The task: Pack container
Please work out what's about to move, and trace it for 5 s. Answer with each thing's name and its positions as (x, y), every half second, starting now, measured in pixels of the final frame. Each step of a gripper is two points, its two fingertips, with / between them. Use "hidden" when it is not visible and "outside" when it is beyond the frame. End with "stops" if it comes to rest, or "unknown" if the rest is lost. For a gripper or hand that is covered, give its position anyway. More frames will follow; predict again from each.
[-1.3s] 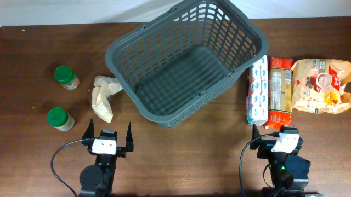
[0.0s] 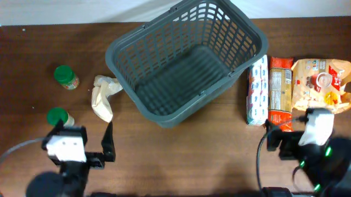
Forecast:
grey plastic basket: (186, 62) (186, 62) (186, 62) (186, 62) (190, 58) (193, 53) (196, 48) (186, 48) (177, 47) (173, 47) (173, 47)
robot's left gripper: (68, 120)/(107, 122) (109, 104)/(142, 120) (184, 131)/(184, 131) (187, 127)/(187, 127) (162, 106)/(162, 106) (142, 93)/(142, 93) (114, 95)/(116, 95) (75, 99)/(77, 99) (76, 102)/(79, 102) (58, 105)/(97, 110) (58, 105)/(97, 110)
robot's right gripper: (271, 118)/(306, 117) (258, 60)/(275, 58) (235, 57)/(241, 56) (235, 59)/(235, 59) (240, 66)/(240, 66) (241, 69)/(241, 69) (278, 38)/(278, 38) (278, 44)/(278, 44) (255, 39)/(255, 39) (266, 50)/(270, 50) (299, 55)/(326, 66)

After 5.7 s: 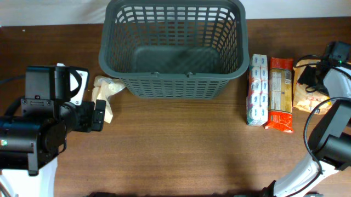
tan printed food bag: (322, 86) (324, 86) (324, 86) (315, 82) (307, 78) (298, 74) (298, 74) (299, 74) (300, 73) (292, 61) (278, 42)
robot's right gripper: (308, 81)/(331, 93) (311, 83)/(331, 94) (321, 89)/(321, 90) (310, 83)/(311, 83) (309, 68)/(310, 68) (322, 5)/(322, 5) (310, 35)/(325, 40) (293, 64)/(316, 72) (290, 69)/(308, 78) (301, 73)/(302, 73) (319, 58)/(320, 59)

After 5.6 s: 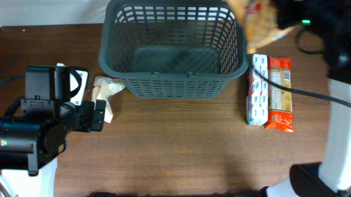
tan printed food bag: (261, 20) (228, 38) (194, 57) (188, 61) (188, 61) (188, 61) (188, 61) (188, 61) (188, 61) stops
orange spaghetti packet: (280, 94) (280, 94) (280, 94) (280, 94) (280, 94) (280, 94) (291, 69) (258, 24) (186, 30) (173, 36) (173, 46)
robot's right gripper: outside (200, 24)/(201, 23) (191, 41)/(208, 30) outside (283, 58)/(302, 65) (271, 82)/(288, 89) (287, 73)/(287, 73) outside (181, 21)/(181, 20) (171, 42)/(172, 41) (195, 7)/outside

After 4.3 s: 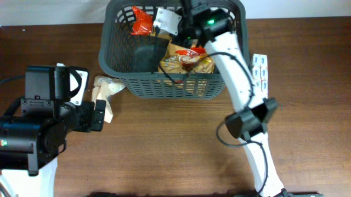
orange spaghetti packet: (173, 32) (173, 42) (173, 50) stops
Kleenex tissue multipack: (257, 90) (257, 90) (257, 90) (256, 89) (263, 77) (271, 33) (180, 50) (176, 55) (172, 60) stops
robot's left gripper: (58, 105)/(97, 110) (58, 105)/(97, 110) (58, 105)/(97, 110) (58, 105)/(97, 110) (58, 105)/(97, 110) (58, 105)/(97, 110) (58, 105)/(97, 110) (58, 105)/(97, 110) (56, 106)/(96, 110) (56, 99)/(96, 103) (60, 93)/(89, 92)
robot's right gripper: (171, 31)/(171, 30) (171, 45)/(179, 29) outside (260, 63)/(274, 66) (253, 79)/(254, 79) outside (168, 49)/(168, 47) (175, 41)/(190, 15) outside (313, 39)/(338, 50) (311, 41)/(336, 51)

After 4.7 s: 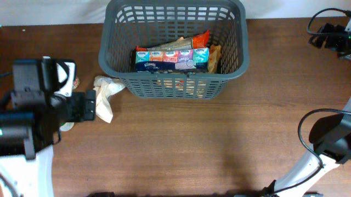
cream plastic pouch: (105, 97) (103, 95) (102, 94) (113, 51) (182, 30) (207, 53) (201, 61) stops
robot's left gripper: (50, 100)/(89, 101) (81, 99)/(105, 100) (97, 110)/(98, 110) (51, 19)/(53, 19) (149, 16)/(149, 17) (194, 42)/(198, 63) (67, 12)/(102, 18) (44, 79)/(69, 71) (52, 77)/(73, 70) (63, 86)/(80, 80) (59, 82)/(77, 75)

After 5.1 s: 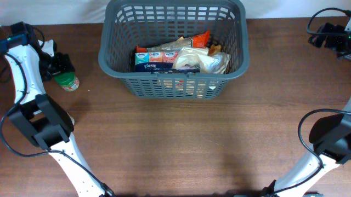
green-lidded jar with colourful label: (67, 79) (65, 80) (63, 81) (61, 82) hidden hidden hidden (141, 43) stops
robot's left gripper: (56, 77)/(74, 70) (56, 84)/(72, 77) (60, 90)/(76, 83) (59, 89)/(74, 82) (59, 89)/(72, 83) outside/(93, 4) (144, 28)/(153, 41) (82, 13)/(115, 25) (41, 91)/(63, 81) (50, 116)/(71, 107) (50, 122)/(71, 113)

